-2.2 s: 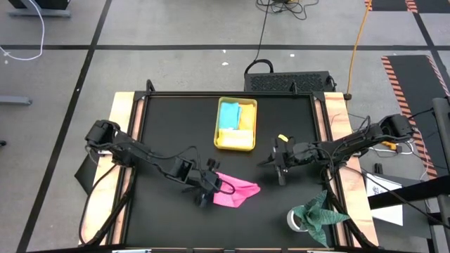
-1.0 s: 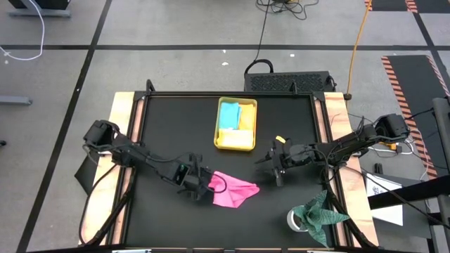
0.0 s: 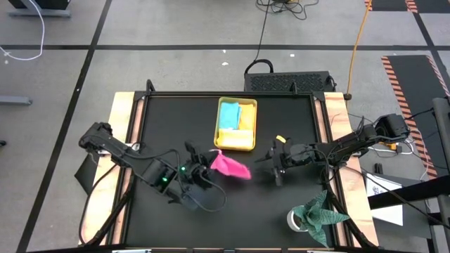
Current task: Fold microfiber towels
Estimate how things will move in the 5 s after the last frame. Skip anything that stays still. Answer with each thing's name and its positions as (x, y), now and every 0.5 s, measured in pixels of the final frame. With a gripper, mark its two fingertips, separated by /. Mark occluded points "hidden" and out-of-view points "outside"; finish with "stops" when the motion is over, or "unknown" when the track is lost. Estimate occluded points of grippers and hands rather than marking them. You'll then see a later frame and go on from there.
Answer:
pink microfiber towel: (230, 166) (220, 171) (225, 182) (229, 191) (217, 174) (215, 170) (214, 170) (213, 177) (212, 183) (213, 184) (220, 182)
left gripper: (218, 151)/(219, 154) (219, 151)/(220, 154) (221, 161)/(222, 163) (221, 168)/(222, 171) (200, 149)/(201, 152) (194, 144)/(196, 147) (212, 148)/(212, 156) (219, 161)/(216, 171) (216, 171)/(211, 179) (213, 173)/(211, 179) (218, 172)/(218, 174)
right gripper: (255, 160)/(256, 162) (251, 162)/(252, 164) (250, 170)/(251, 172) (249, 177)/(250, 179) (252, 171)/(252, 174) stops

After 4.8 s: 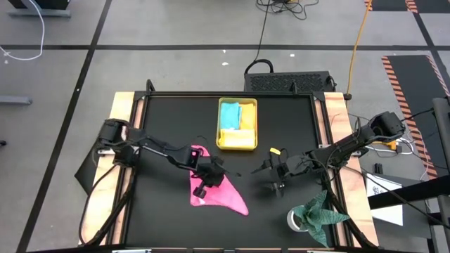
pink microfiber towel: (214, 184) (223, 184) (225, 188) (227, 191) (228, 192) (228, 193) (227, 192) (225, 188) (222, 173) (220, 175) (217, 184)
left gripper: (212, 174)/(211, 177) (220, 171)/(219, 174) (220, 174)/(219, 177) (219, 180)/(217, 182) (219, 182)/(215, 188) (219, 182)/(214, 190) (217, 183)/(215, 186) (218, 175)/(217, 178) (219, 155)/(219, 158) (220, 163)/(220, 166) (212, 180)/(211, 183)
right gripper: (252, 171)/(252, 174) (252, 171)/(252, 174) (252, 171)/(252, 174) (252, 171)/(252, 174) (252, 171)/(252, 174) (252, 171)/(252, 174) (252, 171)/(252, 174) (252, 171)/(252, 174) (250, 168)/(250, 172) (244, 157)/(244, 170) (238, 166)/(241, 181)

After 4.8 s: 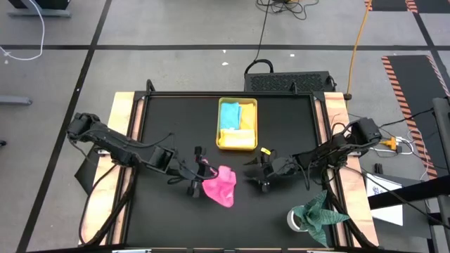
pink microfiber towel: (219, 184) (214, 183) (214, 183) (215, 182) (216, 180) (218, 180) (219, 180) (219, 180) (219, 180) (215, 192) (213, 200)
left gripper: (217, 174)/(217, 177) (204, 190)/(202, 193) (204, 189)/(202, 192) (204, 189)/(203, 192) (206, 190)/(204, 194) (207, 192)/(204, 199) (208, 192)/(203, 200) (208, 193)/(203, 201) (206, 194)/(202, 199) (201, 201)/(199, 204) (198, 208)/(197, 211)
right gripper: (243, 164)/(245, 179) (231, 169)/(235, 183) (226, 162)/(231, 172) (228, 160)/(230, 165) (233, 159)/(235, 162) (240, 160)/(242, 163) (242, 160)/(243, 163) (242, 160)/(243, 163) (242, 160)/(243, 163) (244, 161)/(246, 165) (240, 170)/(245, 176)

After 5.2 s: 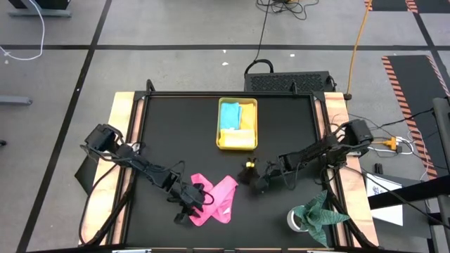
pink microfiber towel: (213, 200) (214, 198) (216, 197) (216, 197) (218, 195) (227, 187) (244, 164) (245, 157) (244, 171) (243, 188) (253, 197)
left gripper: (199, 208)/(198, 211) (201, 207)/(199, 210) (202, 206)/(201, 209) (202, 206)/(201, 209) (204, 203)/(202, 207) (214, 191)/(208, 200) (228, 179)/(224, 191) (233, 172)/(232, 185) (227, 172)/(226, 180) (217, 172)/(217, 177) (209, 166)/(209, 169)
right gripper: (237, 176)/(243, 183) (236, 176)/(241, 185) (235, 176)/(239, 186) (233, 177)/(237, 185) (234, 175)/(236, 177) (242, 167)/(243, 169) (246, 146)/(246, 148) (247, 140)/(247, 142) (250, 154)/(251, 156) (255, 173)/(256, 175) (248, 150)/(248, 152)

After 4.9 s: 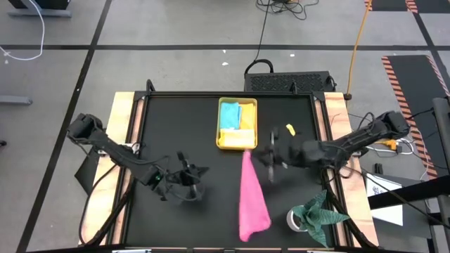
pink microfiber towel: (252, 202) (253, 180) (251, 179) (251, 179) (253, 181) (254, 185) (255, 185) (239, 190) (228, 193) (226, 194) (229, 197)
left gripper: (209, 167)/(210, 169) (208, 162)/(209, 165) (230, 173)/(230, 186) (244, 163)/(244, 179) (244, 168)/(243, 179) (239, 174)/(237, 187) (243, 177)/(243, 182) (237, 179)/(236, 184) (220, 177)/(219, 181) (216, 175)/(214, 184) (221, 186)/(219, 191)
right gripper: (249, 152)/(249, 154) (244, 145)/(244, 147) (238, 145)/(238, 147) (238, 145)/(238, 147) (240, 147)/(240, 149) (246, 156)/(246, 158) (249, 156)/(249, 158) (249, 155)/(249, 157) (250, 164)/(251, 166) (251, 169)/(251, 171) (250, 168)/(251, 170)

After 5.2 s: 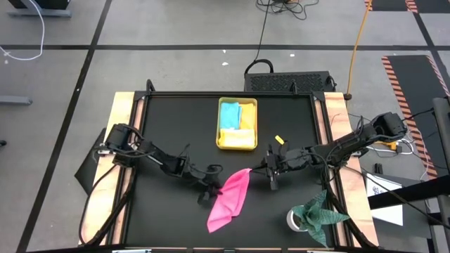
pink microfiber towel: (230, 200) (230, 207) (221, 190) (221, 178) (220, 177) (218, 169) (219, 171) stops
left gripper: (222, 192)/(221, 194) (207, 201)/(205, 202) (192, 163)/(192, 165) (196, 163)/(196, 165) (191, 159)/(191, 161) (192, 148)/(193, 151) (198, 164)/(197, 171) (198, 173)/(197, 182) (198, 176)/(195, 185) (198, 178)/(194, 187) (200, 178)/(198, 182)
right gripper: (250, 168)/(251, 170) (265, 189)/(266, 191) (251, 158)/(251, 160) (250, 160)/(250, 162) (249, 153)/(249, 155) (245, 144)/(245, 146) (246, 150)/(246, 153) stops

